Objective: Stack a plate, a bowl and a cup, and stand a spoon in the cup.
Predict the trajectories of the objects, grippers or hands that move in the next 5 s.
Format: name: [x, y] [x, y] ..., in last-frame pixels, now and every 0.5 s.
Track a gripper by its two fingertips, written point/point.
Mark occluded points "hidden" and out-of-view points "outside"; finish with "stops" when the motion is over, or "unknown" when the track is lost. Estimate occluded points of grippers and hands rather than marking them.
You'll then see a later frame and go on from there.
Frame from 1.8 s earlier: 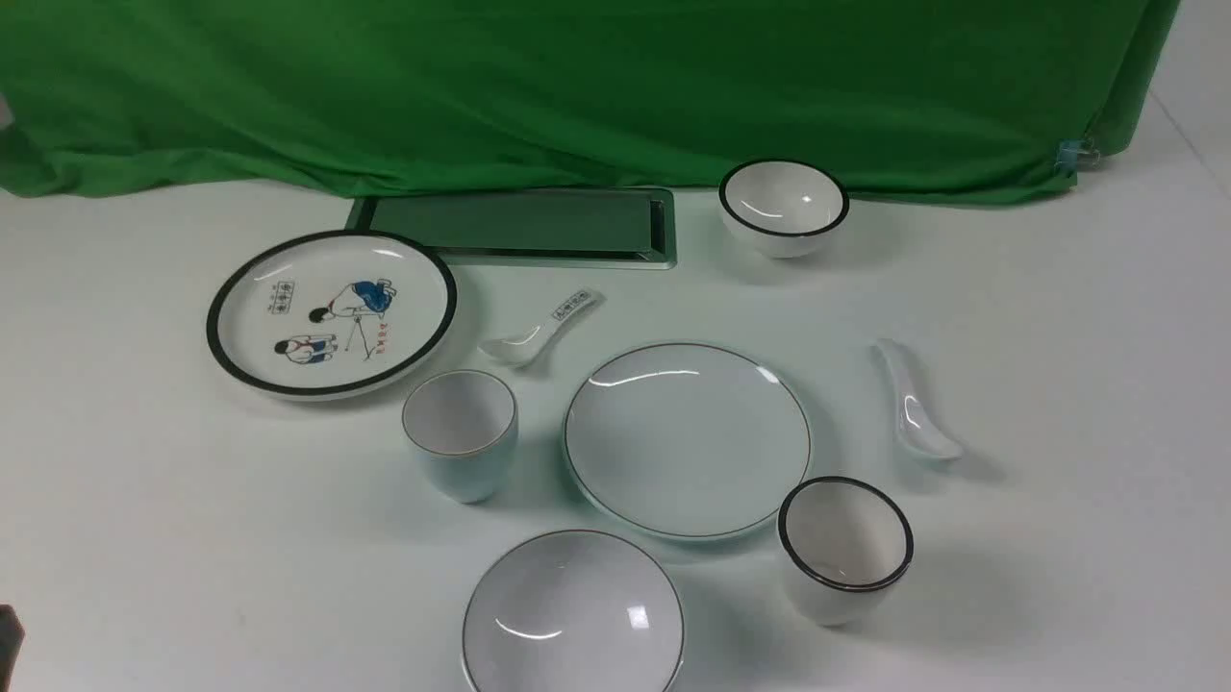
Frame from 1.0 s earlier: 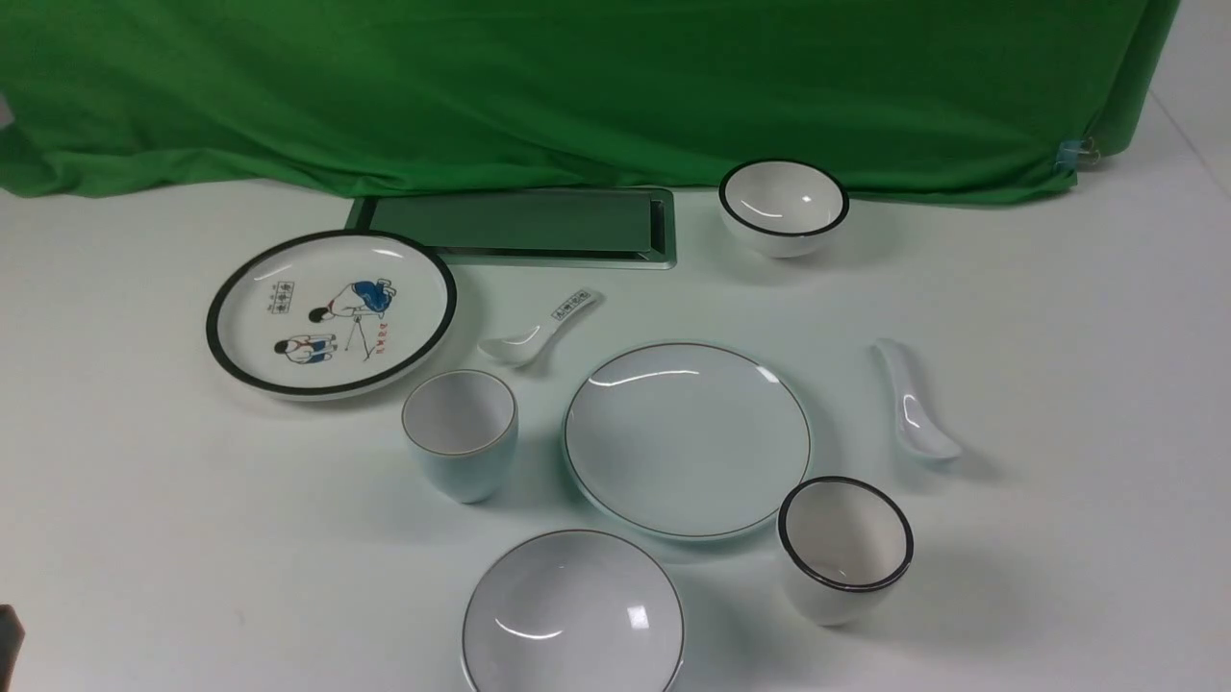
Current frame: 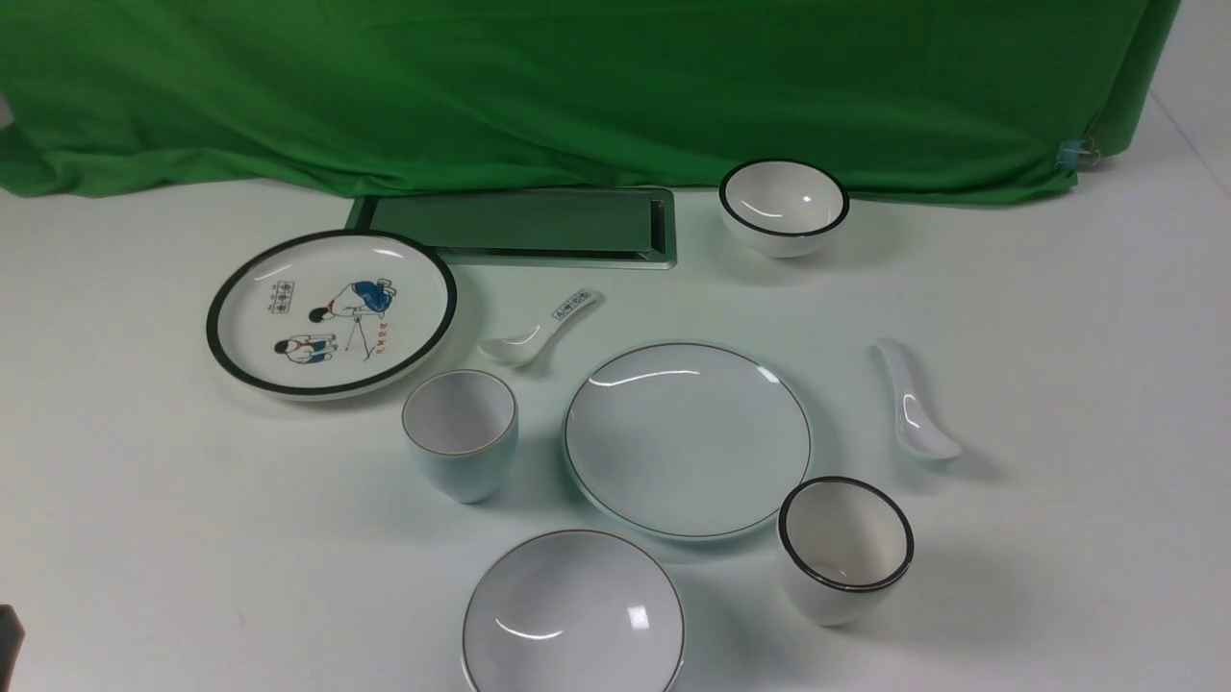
pale blue bowl: [573, 621] [573, 621] [573, 621] [573, 621] [573, 621] [573, 621] [635, 479] [690, 384] [694, 403] stops
pale blue cup: [460, 436] [460, 436] [460, 436] [460, 436] [460, 436] [460, 436] [460, 436] [460, 436] [460, 436] [460, 436] [504, 390]
robot's left gripper: outside [35, 601]/[36, 601] [27, 580]/[26, 579] [53, 524]/[55, 524] [327, 627]/[358, 644] [458, 601]/[523, 624] [533, 508]/[538, 510] [612, 368]/[616, 369] [617, 375]/[640, 379] [476, 243]/[548, 274] [379, 392]/[426, 407]
robot's right gripper: outside outside outside outside [1094, 509]/[1095, 507] [1039, 538]/[1041, 536] [1045, 534]/[1047, 531] [1042, 527]/[1045, 524] [1012, 454]/[1015, 451] [1020, 440]/[1022, 436] [1039, 485]/[1043, 480]

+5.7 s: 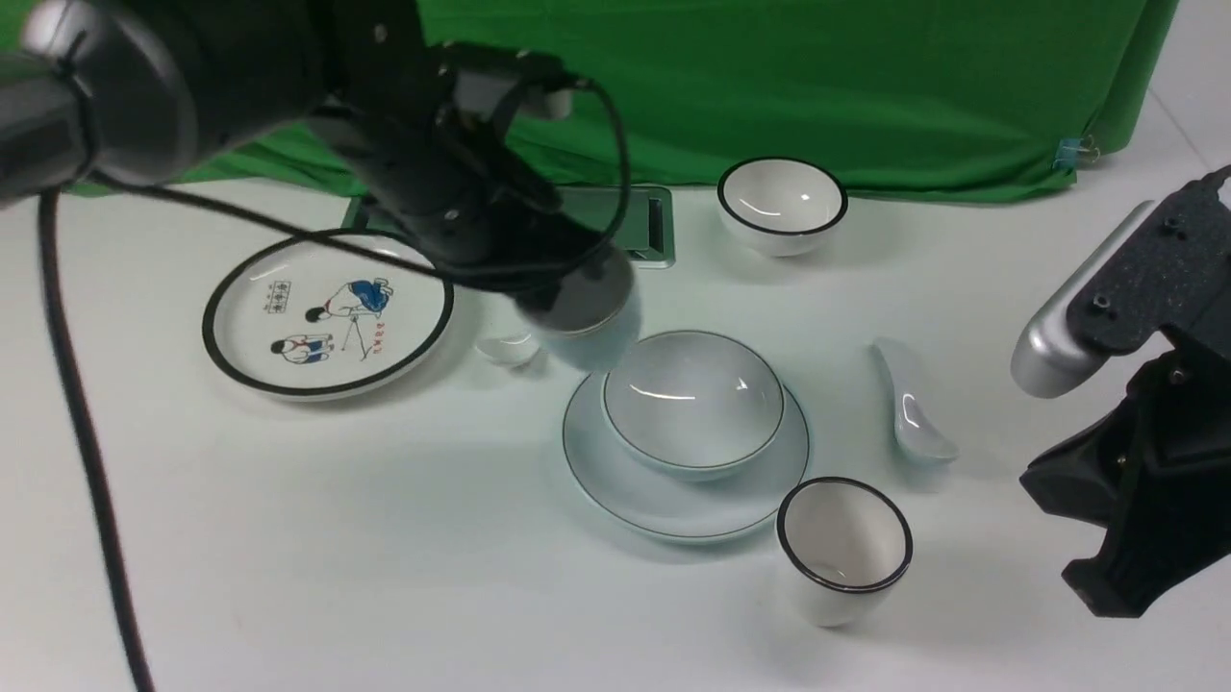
pale blue cup: [581, 308] [681, 392] [694, 386] stops
plain pale ceramic spoon: [916, 404] [916, 404] [916, 404] [920, 402] [932, 360] [892, 230] [810, 267] [728, 305] [679, 327] stops
robot's left gripper: [534, 300]/[539, 302] [651, 369]/[655, 371] [645, 251]/[695, 272] [458, 110]/[475, 119] [385, 356]/[385, 356] [350, 425]/[350, 425] [346, 431]/[347, 432] [294, 437]/[295, 437] [17, 575]/[18, 576] outside outside
robot's right gripper: [1036, 481]/[1042, 473] [1067, 387]/[1074, 380] [1025, 351]/[1085, 330] [860, 358]/[925, 345] [897, 306]/[917, 300] [839, 149]/[866, 145] [669, 192]/[695, 181] [650, 253]/[690, 238] [748, 140]/[752, 137] [1049, 257]/[1051, 255] [1102, 272]/[1111, 264]

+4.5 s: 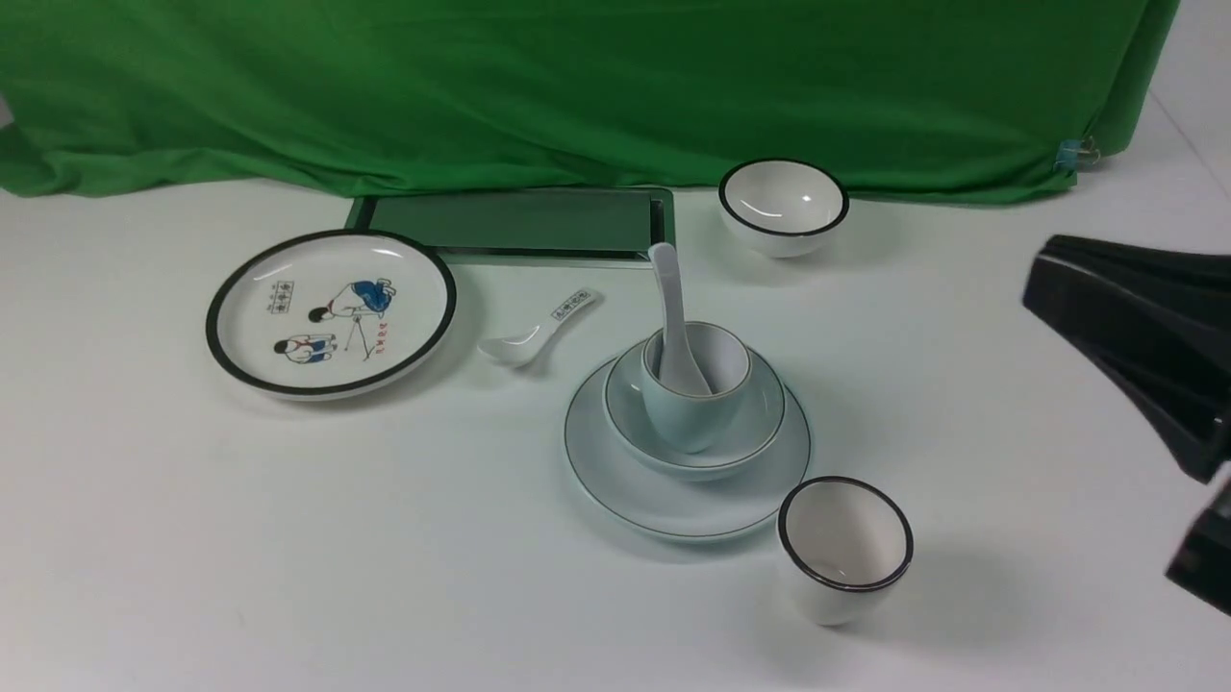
robot's right gripper: [1049, 257]/[1051, 255] [1102, 272]/[1111, 264] [1201, 522]/[1203, 521] outside outside outside outside outside outside stops

